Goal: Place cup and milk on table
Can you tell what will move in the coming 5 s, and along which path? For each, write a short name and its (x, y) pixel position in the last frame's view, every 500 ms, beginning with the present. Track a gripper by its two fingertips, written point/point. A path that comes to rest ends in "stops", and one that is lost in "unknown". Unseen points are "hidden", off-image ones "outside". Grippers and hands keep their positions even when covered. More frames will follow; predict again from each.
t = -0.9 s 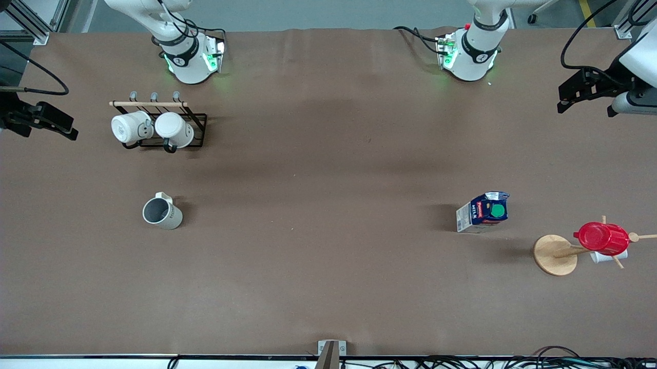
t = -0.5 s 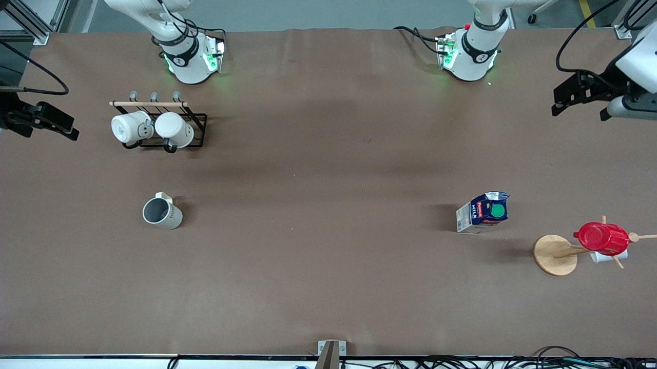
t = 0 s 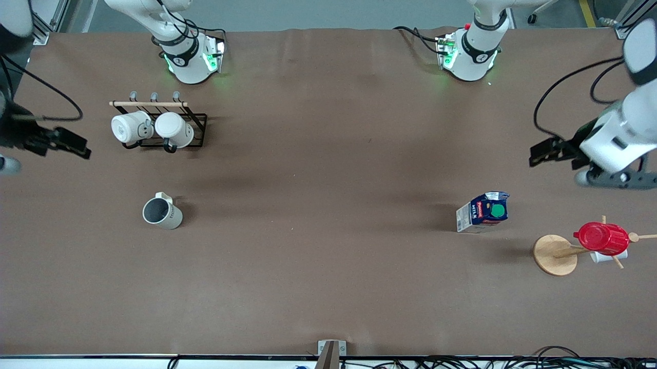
grey mug: (162, 211) (162, 211) (163, 212) (165, 213) (167, 214) (171, 214) (174, 215) (211, 207) (263, 187) (297, 183) (311, 189)
blue and white milk carton: (483, 212) (482, 212) (477, 211) (472, 210) (444, 203) (394, 191) (344, 179) (330, 182) (342, 192) (349, 197) (349, 193)
robot's left gripper: (532, 165)/(571, 167) (494, 200)/(527, 199) (483, 205)/(510, 205) (481, 206)/(493, 206) (436, 190)/(446, 189) (351, 159)/(362, 159) (322, 164)/(332, 164) (323, 169)/(333, 169) (336, 181)/(347, 180) (343, 186)/(354, 184) (342, 182)/(354, 181)
robot's right gripper: (48, 153)/(88, 155) (106, 198)/(138, 197) (133, 211)/(162, 206) (142, 210)/(166, 206) (135, 216)/(159, 212) (145, 220)/(159, 217) (155, 218)/(156, 218) (196, 207)/(197, 207) (252, 186)/(253, 186) (286, 183)/(287, 183) (301, 189)/(302, 190)

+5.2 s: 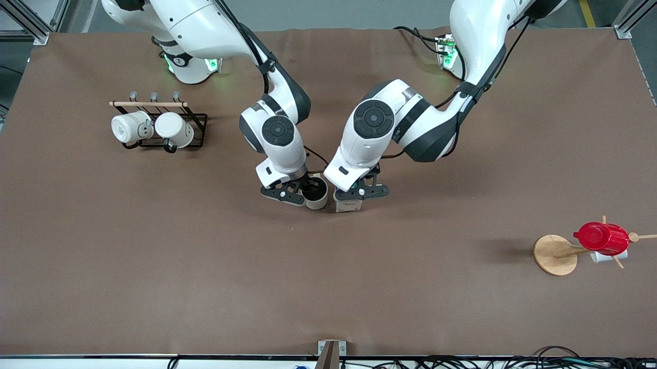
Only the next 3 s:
robot's left gripper: (341, 182)/(354, 181) (338, 180)/(354, 179) (332, 178)/(360, 175) (350, 164)/(385, 160) (481, 157)/(524, 150) (545, 130)/(592, 128) (545, 104)/(591, 103)
robot's right gripper: (298, 190)/(304, 192) (269, 185)/(295, 194) (178, 179)/(211, 189) (83, 157)/(122, 163) (41, 124)/(83, 129) (24, 123)/(69, 128) (26, 125)/(71, 130)

